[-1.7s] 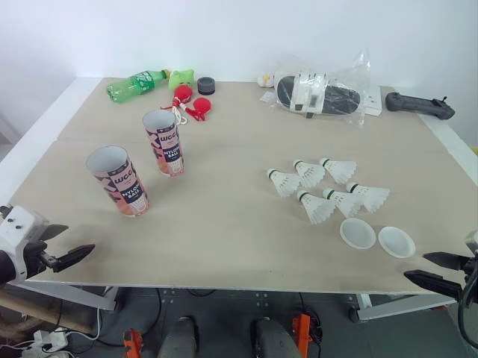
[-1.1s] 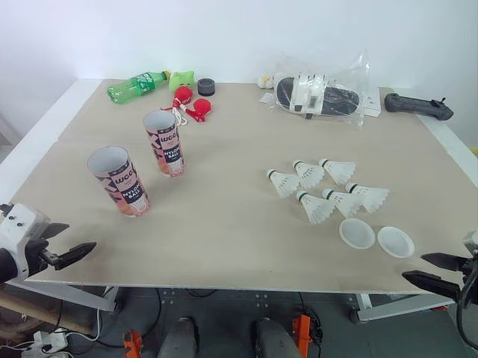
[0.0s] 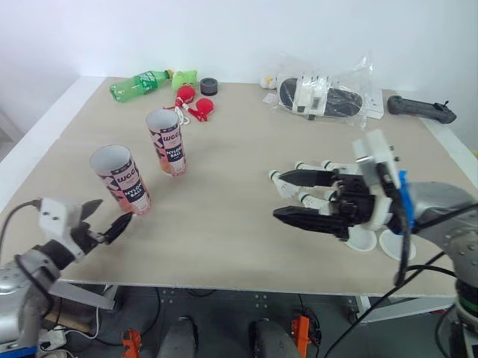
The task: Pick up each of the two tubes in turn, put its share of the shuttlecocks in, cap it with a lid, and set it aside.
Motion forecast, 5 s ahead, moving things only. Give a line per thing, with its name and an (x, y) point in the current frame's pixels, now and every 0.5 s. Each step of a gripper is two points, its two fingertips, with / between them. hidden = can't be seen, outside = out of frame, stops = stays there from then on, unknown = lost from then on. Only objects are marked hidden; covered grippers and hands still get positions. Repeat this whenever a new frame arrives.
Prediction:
pink shuttlecock tube: (119, 182) (121, 179) (123, 176) (143, 183) (164, 192) (177, 203) (181, 206) (184, 206) (186, 206) (190, 206) (194, 208)
pink shuttlecock tube: (164, 143) (164, 143) (164, 143) (164, 143) (159, 143) (154, 143) stops
white shuttlecock: (315, 207) (313, 207) (311, 207) (311, 207) (310, 205) (308, 204) (308, 203) (308, 202) (305, 202) (287, 185) (253, 177)
white round lid: (357, 233) (357, 233) (357, 233) hidden (349, 230) (349, 230) (349, 230) (349, 230) (349, 230) (347, 228) (346, 227)
left gripper: (103, 200)/(133, 213) (111, 191)/(146, 199) (119, 181)/(158, 186) (134, 189)/(165, 207) (151, 197)/(171, 227) (164, 206)/(176, 238) (168, 209)/(179, 242) (171, 209)/(182, 242) (174, 209)/(185, 242) (177, 209)/(188, 242) (181, 210)/(190, 243)
right gripper: (273, 213)/(278, 177) (261, 215)/(266, 178) (249, 216)/(255, 180) (273, 216)/(293, 190) (289, 219)/(319, 203) (286, 217)/(319, 205) (277, 207)/(315, 198) (275, 202)/(314, 193) (284, 199)/(309, 195) (272, 188)/(284, 185) (241, 189)/(247, 183)

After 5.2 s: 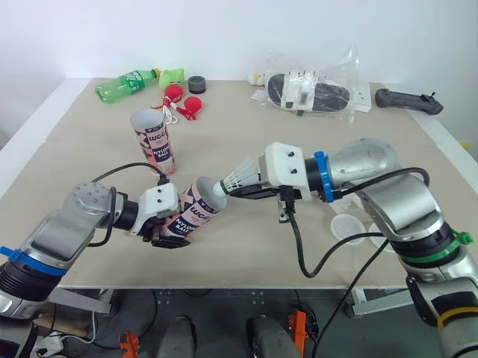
pink shuttlecock tube: (195, 208) (196, 208) (196, 208) (198, 208) (198, 208) (199, 208) (199, 207) (201, 208) (202, 208) stops
white shuttlecock: (238, 180) (208, 200) hidden hidden hidden hidden hidden hidden hidden hidden hidden
white shuttlecock: hidden hidden (275, 181) (275, 181) (273, 179) (261, 170) (249, 162) (232, 179) (215, 196) hidden hidden
left gripper: (181, 210)/(191, 243) (184, 210)/(193, 242) (184, 210)/(194, 242) (185, 210)/(196, 242) (185, 210)/(196, 242) (186, 210)/(197, 242) (187, 210)/(197, 242) (188, 210)/(198, 242) (189, 210)/(199, 242) stops
right gripper: (228, 194)/(232, 187) (217, 216)/(213, 171) (248, 202)/(269, 175) (253, 197)/(286, 182) (245, 186)/(275, 174) (242, 181)/(261, 172) (239, 177)/(246, 171) (272, 190)/(287, 177) (305, 204)/(328, 182) (318, 211)/(345, 194) (317, 210)/(345, 197)

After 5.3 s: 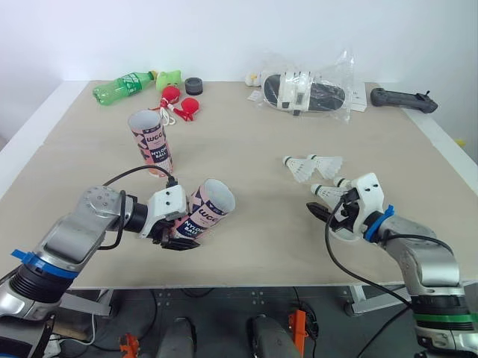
white shuttlecock: (331, 197) (324, 197) (317, 198) (300, 192) (269, 186) (233, 185) (220, 194) (217, 197) hidden hidden (217, 198)
right gripper: (306, 204)/(337, 190) (298, 201)/(329, 188) (290, 199)/(322, 186) (283, 196)/(295, 191) (255, 195)/(263, 189) (227, 198)/(230, 186) (224, 200)/(223, 184) (228, 189)/(226, 184) (210, 209)/(208, 205) (214, 201)/(211, 197) (218, 195)/(216, 191)

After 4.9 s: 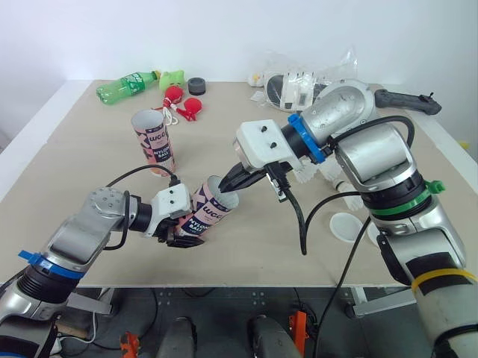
pink shuttlecock tube: (208, 207) (208, 208) (209, 207) (212, 203) (226, 185) (241, 189) (242, 193) (244, 193) (246, 194) stops
white shuttlecock: (217, 198) hidden (219, 198) (221, 193) (230, 171) (242, 174) (243, 179) (244, 179) (246, 180) (249, 181) hidden
white round lid: (346, 227) (346, 227) (346, 227) (346, 227) (346, 227) (346, 227) (346, 227) (332, 215) (298, 187) (264, 158) (255, 163)
left gripper: (195, 210)/(205, 242) (196, 210)/(207, 242) (196, 210)/(207, 242) (201, 206)/(212, 237) (218, 190)/(238, 216) (233, 190)/(262, 211) (234, 193)/(262, 214) (235, 193)/(264, 214) (238, 194)/(266, 215) stops
right gripper: (220, 192)/(218, 187) (211, 209)/(208, 205) (219, 194)/(217, 189) (244, 181)/(241, 175) (305, 186)/(297, 167) (341, 218)/(325, 185) (340, 226)/(325, 197) (324, 215)/(313, 192) (289, 179)/(283, 163) (254, 143)/(252, 134) (247, 149)/(245, 142)

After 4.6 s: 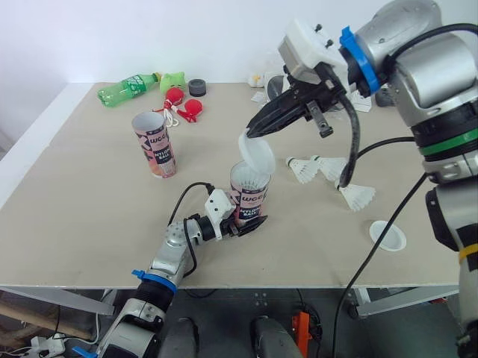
pink shuttlecock tube: (248, 195) (249, 195) (249, 196) (250, 196) (251, 197) (251, 197) (251, 197) (251, 198) (248, 199) (244, 196) (229, 191)
white round lid: (257, 152) (255, 166) (254, 171) (254, 174) (254, 176) (254, 177) (253, 178) (252, 179) (249, 179) (246, 176) (229, 170)
left gripper: (240, 195)/(268, 216) (240, 195)/(268, 216) (241, 196)/(268, 217) (242, 196)/(269, 217) (242, 197)/(269, 218) (242, 197)/(269, 218) (242, 197)/(269, 218) (242, 198)/(269, 220) (238, 202)/(259, 226) (210, 203)/(226, 230) (194, 199)/(209, 227)
right gripper: (247, 136)/(246, 128) (247, 152)/(245, 146) (248, 160)/(244, 150) (250, 166)/(242, 151) (250, 165)/(241, 149) (246, 162)/(242, 157) (248, 182)/(245, 178) (269, 174)/(267, 164) (280, 200)/(291, 178) (249, 224)/(269, 199) (219, 220)/(239, 197)

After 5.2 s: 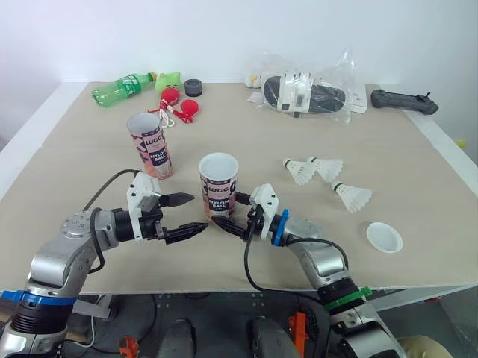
pink shuttlecock tube: (219, 189) (252, 163) (347, 146) (463, 167) (469, 200) (468, 203) (471, 208) (475, 213) stops
pink shuttlecock tube: (154, 143) (154, 143) (154, 143) (154, 143) (154, 143) (155, 143) (157, 144) (159, 144) (160, 144) (164, 140) (163, 139)
white round lid: (218, 166) (259, 139) (283, 123) hidden hidden hidden hidden hidden hidden hidden hidden
left gripper: (195, 197)/(209, 225) (210, 175)/(225, 204) (252, 159)/(268, 190) (303, 159)/(321, 193) (305, 165)/(324, 199) (282, 166)/(304, 196) (228, 168)/(256, 186) (174, 170)/(208, 177) (146, 172)/(186, 173) (151, 157)/(184, 157) (152, 153)/(184, 152)
right gripper: (211, 218)/(230, 195) (236, 195)/(258, 178) (322, 174)/(348, 166) (434, 181)/(464, 180) (440, 211)/(474, 212) (411, 208)/(447, 209) (345, 199)/(375, 188) (279, 189)/(302, 168) (240, 183)/(259, 156) stops

